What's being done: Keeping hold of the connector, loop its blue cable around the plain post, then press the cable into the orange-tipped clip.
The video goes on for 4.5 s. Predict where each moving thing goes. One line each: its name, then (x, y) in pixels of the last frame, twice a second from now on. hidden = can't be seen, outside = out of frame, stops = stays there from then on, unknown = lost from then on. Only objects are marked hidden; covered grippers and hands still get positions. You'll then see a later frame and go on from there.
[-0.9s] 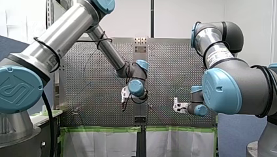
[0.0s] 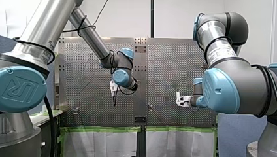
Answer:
robot's left gripper: (135, 86) (125, 83) (122, 81) stops

